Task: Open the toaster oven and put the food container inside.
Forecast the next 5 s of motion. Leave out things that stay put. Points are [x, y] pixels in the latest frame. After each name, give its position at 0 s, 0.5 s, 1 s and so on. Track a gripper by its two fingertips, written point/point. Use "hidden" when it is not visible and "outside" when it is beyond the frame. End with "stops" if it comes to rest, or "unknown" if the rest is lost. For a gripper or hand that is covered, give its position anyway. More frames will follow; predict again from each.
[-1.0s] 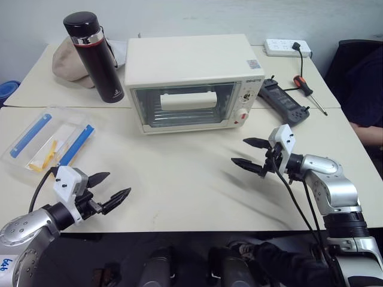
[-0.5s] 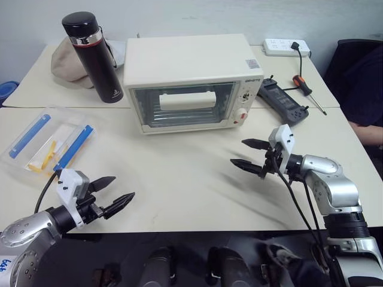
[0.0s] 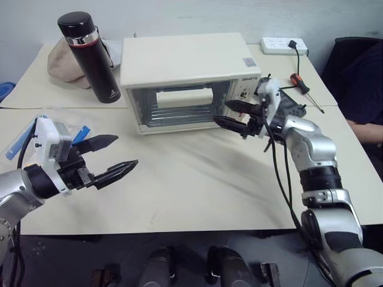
clear food container with blue clips: [45, 145] [45, 145] [45, 145] [45, 145] [45, 145] [45, 145] [45, 145] [39, 148] [50, 161] [150, 137] [187, 129]
glass oven door with white handle: [184, 106] [180, 115] [181, 136] [182, 149] stops
left gripper: [119, 137]/[138, 161] [117, 110]/[139, 133] [130, 112]/[144, 127] [139, 152]/[143, 157] [99, 179]/[107, 185] [31, 168]/[35, 173] [12, 167]/[13, 171] [23, 172]/[25, 175] [13, 179]/[14, 182] [112, 145]/[112, 154] [155, 135]/[159, 142]
right gripper: [225, 103]/[213, 118] [200, 112]/[196, 136] [210, 139]/[210, 165] [237, 145]/[233, 172] [219, 125]/[220, 155] [202, 119]/[211, 151] [197, 120]/[205, 151] [204, 124]/[209, 157] [229, 129]/[232, 157] [246, 131]/[244, 157] [257, 142]/[252, 169]

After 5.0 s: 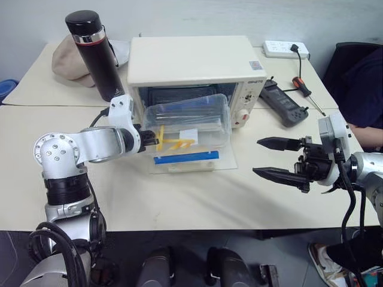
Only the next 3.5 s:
clear food container with blue clips: [187, 129] [184, 138] [184, 138] [179, 121] [176, 106] [172, 96] stops
white toaster oven: [187, 83] [187, 83] [187, 83] [187, 83] [184, 80] [180, 78] stops
glass oven door with white handle: [182, 152] [182, 152] [182, 152] [182, 152] [180, 150] [177, 148] [176, 141] [175, 125]
left gripper: [155, 135]/[159, 142] [142, 109]/[144, 112] [148, 154]/[150, 156] [174, 154]/[175, 157] [154, 143]/[157, 150] [129, 139]/[134, 152] [109, 120]/[118, 146] [96, 111]/[108, 141]
right gripper: [257, 142]/[252, 169] [256, 142]/[250, 170] [231, 175]/[230, 177] [198, 141]/[197, 143] [210, 157]/[210, 159] [226, 187]/[225, 188] [223, 158]/[219, 163] [236, 125]/[229, 136]

